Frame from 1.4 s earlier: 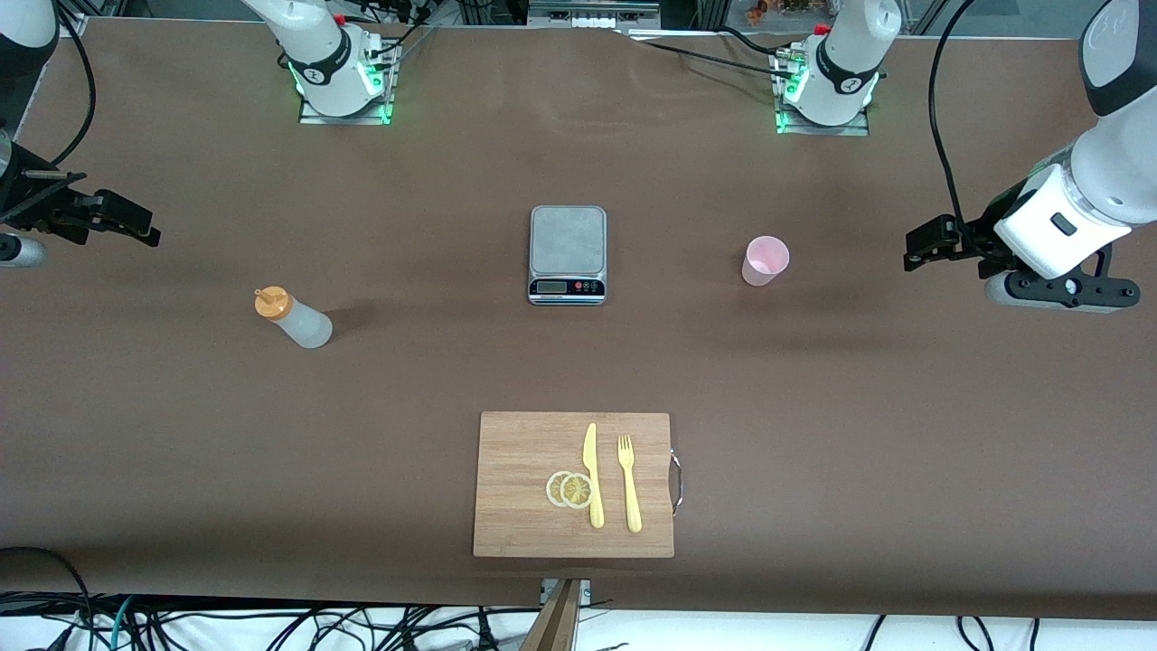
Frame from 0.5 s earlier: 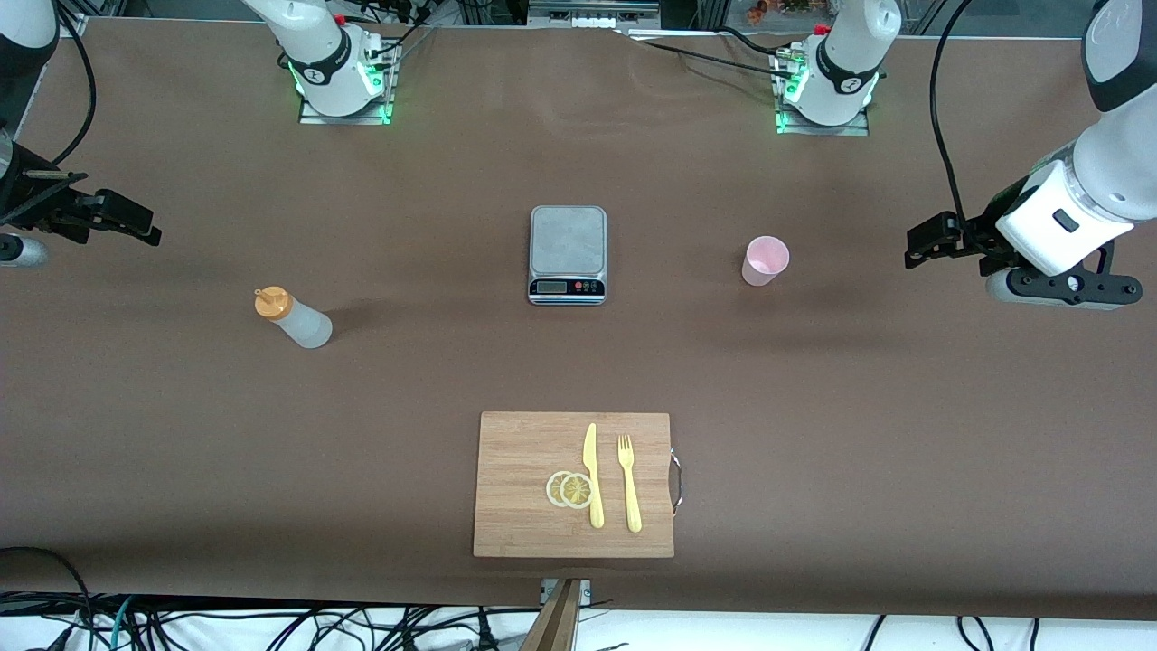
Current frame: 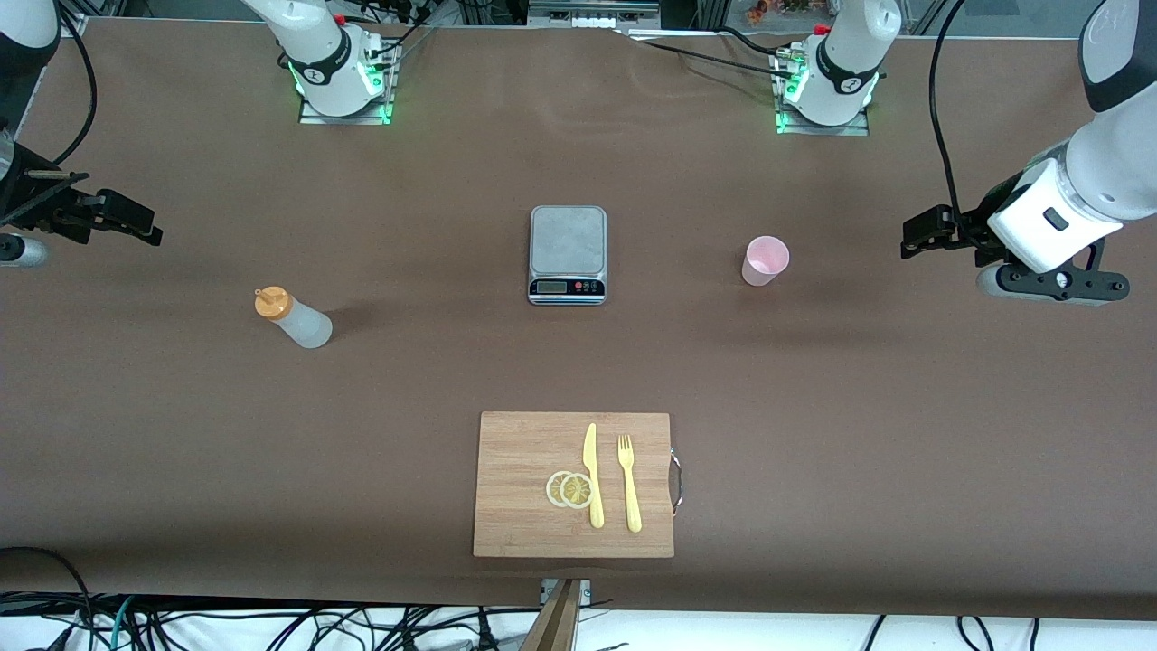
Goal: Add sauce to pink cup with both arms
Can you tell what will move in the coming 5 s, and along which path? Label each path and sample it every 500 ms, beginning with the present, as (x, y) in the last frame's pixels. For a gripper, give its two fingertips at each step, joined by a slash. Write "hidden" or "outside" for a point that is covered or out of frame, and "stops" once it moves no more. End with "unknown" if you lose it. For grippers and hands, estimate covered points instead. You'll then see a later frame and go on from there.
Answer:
pink cup: (765, 260) (765, 260) (765, 260) (765, 260) (765, 260) (765, 260) (765, 260) (764, 260) (760, 262) (749, 263) (708, 257)
robot's left gripper: (905, 251)/(973, 258) (895, 250)/(961, 257) (864, 254)/(925, 261) (845, 255)/(903, 261) (809, 250)/(862, 256) (786, 266)/(835, 271) (775, 267)/(822, 272) (771, 262)/(817, 268) (772, 263)/(792, 263) (772, 262)/(774, 262) (722, 259)/(724, 259)

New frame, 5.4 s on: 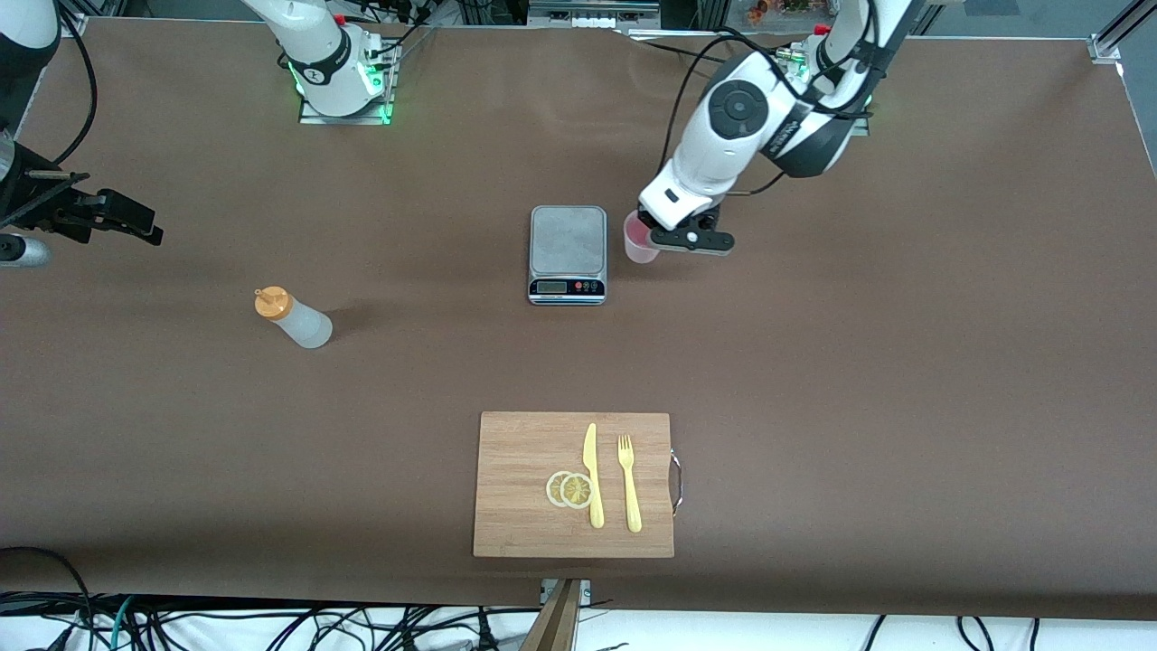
pink cup: (644, 237) (579, 221) (556, 221) (553, 229) stops
robot's left gripper: (660, 234)/(662, 235) (598, 218)/(599, 218) (573, 216)/(575, 216) (570, 227)/(573, 227) (561, 229)/(584, 230) (547, 238)/(596, 238) (598, 264)/(654, 264) (710, 303)/(770, 306) (820, 299)/(885, 304) (909, 290)/(975, 294) (932, 290)/(998, 294)
robot's right gripper: (90, 237)/(156, 239) (90, 237)/(156, 239) (90, 237)/(156, 239) (90, 237)/(156, 239) (90, 237)/(156, 239) (97, 231)/(162, 233) (111, 240)/(176, 240) (116, 239)/(178, 220) (132, 267)/(169, 221) (187, 300)/(198, 247) (226, 336)/(229, 284)

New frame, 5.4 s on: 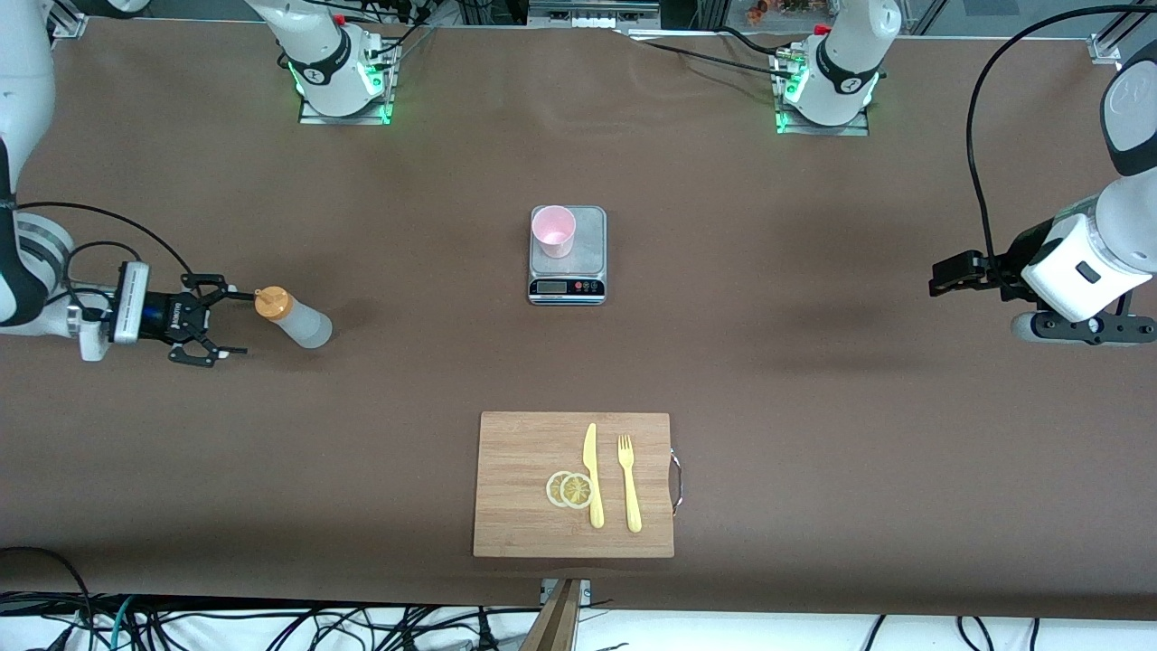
sauce bottle with orange cap: (295, 318) (295, 318) (295, 318) (293, 323) (315, 321) (338, 318) (377, 303) (429, 266) (463, 239) (478, 228) (481, 228)
robot's right gripper: (248, 348)/(254, 299) (288, 344)/(293, 297) (305, 343)/(310, 299) (315, 335)/(318, 309) (318, 330)/(319, 314) (354, 331)/(352, 315) (403, 311)/(399, 295) (443, 278)/(439, 263) (464, 250)/(462, 235) (481, 235)/(479, 221) (474, 241)/(473, 227)

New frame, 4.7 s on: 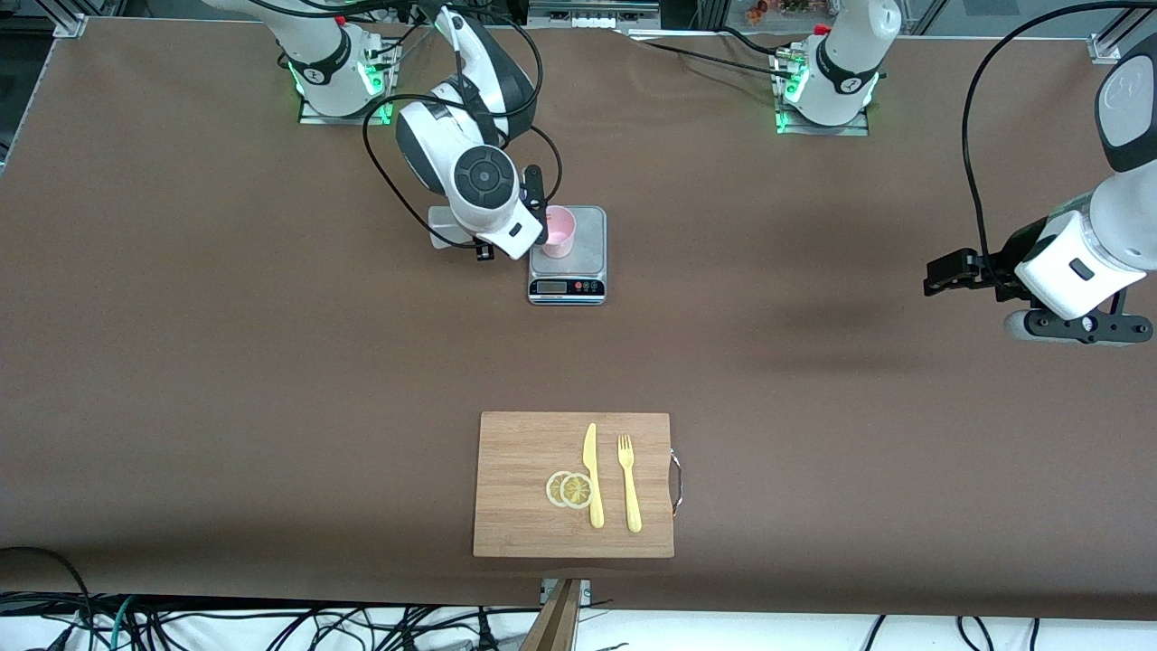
sauce bottle with orange cap: (481, 226) (481, 230) (482, 227) (490, 209) (489, 209) (491, 212) (495, 215) (500, 218) (488, 224) (474, 230) (447, 239)
robot's right gripper: (480, 236)/(479, 222) (471, 244)/(470, 230) (473, 241)/(471, 228) (478, 226)/(478, 213) (473, 230)/(473, 217) (471, 231)/(471, 218) (485, 237)/(486, 224) (493, 240)/(494, 228) (488, 237)/(490, 224) (481, 238)/(482, 224) (456, 255)/(456, 241)

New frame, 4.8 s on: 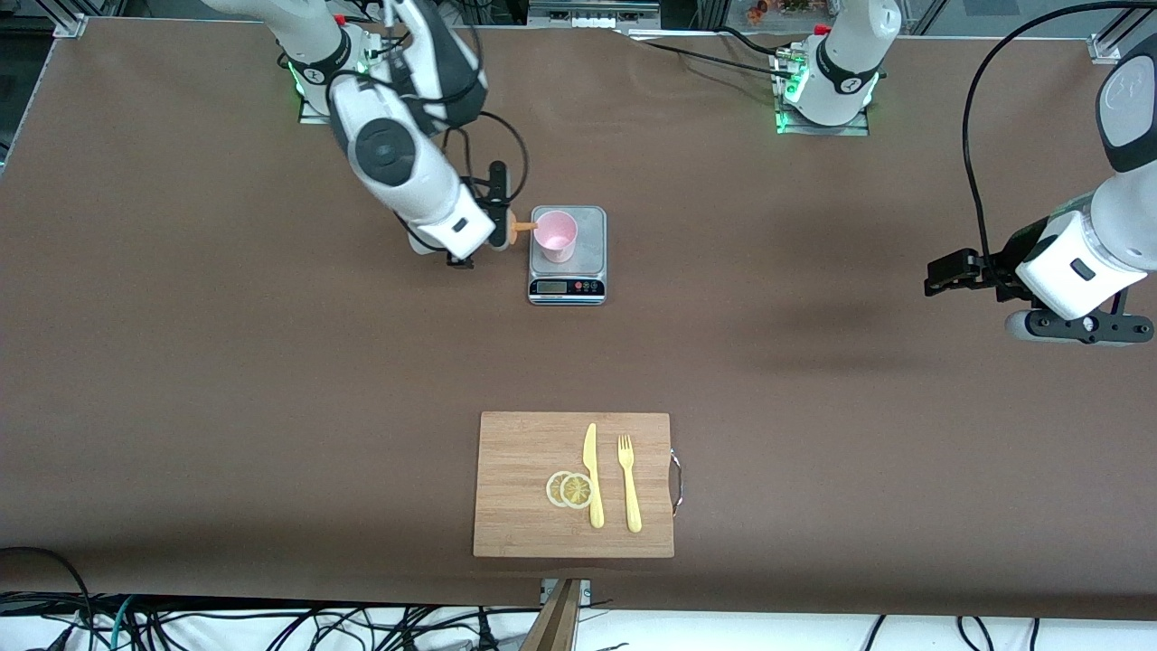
sauce bottle with orange cap: (466, 233) (423, 247) (375, 254) (337, 265) (328, 283) (326, 295) (324, 306) stops
robot's right gripper: (472, 245)/(472, 231) (439, 264)/(438, 250) (390, 266)/(387, 252) (364, 264)/(360, 252) (361, 290)/(357, 278) (357, 306)/(353, 291) (319, 322)/(310, 279) (249, 326)/(244, 277) (215, 339)/(211, 284) (196, 332)/(204, 279) (153, 303)/(184, 259)

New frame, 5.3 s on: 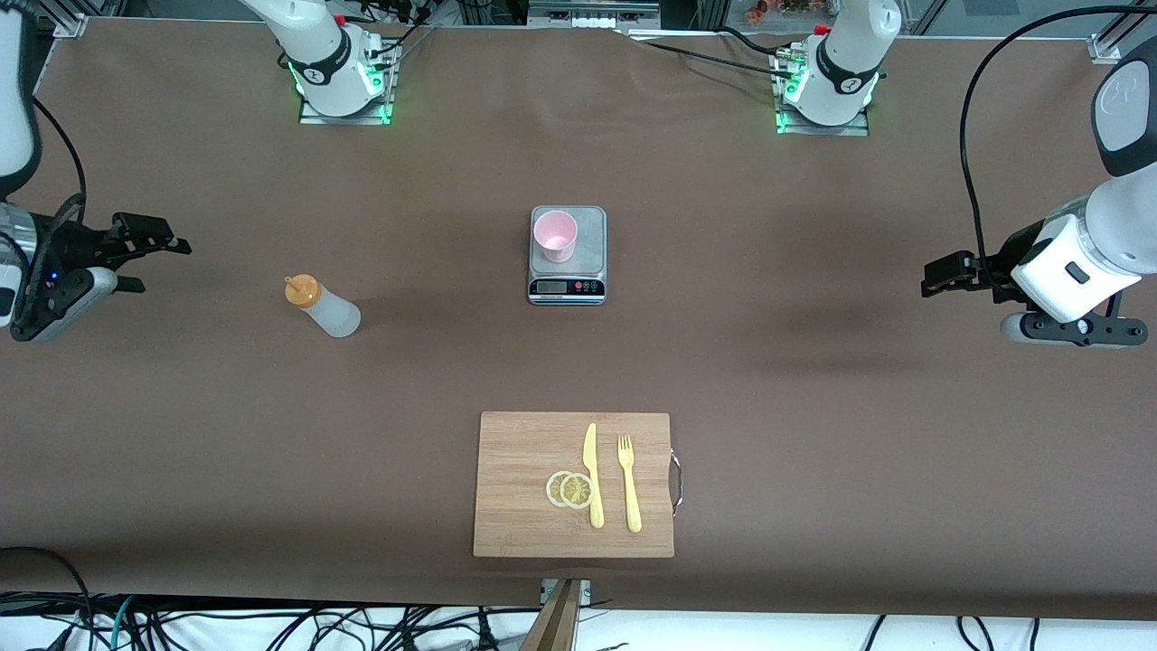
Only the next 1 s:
robot's right gripper: (143, 284)/(186, 249) (123, 243)/(186, 234) (112, 228)/(177, 229)

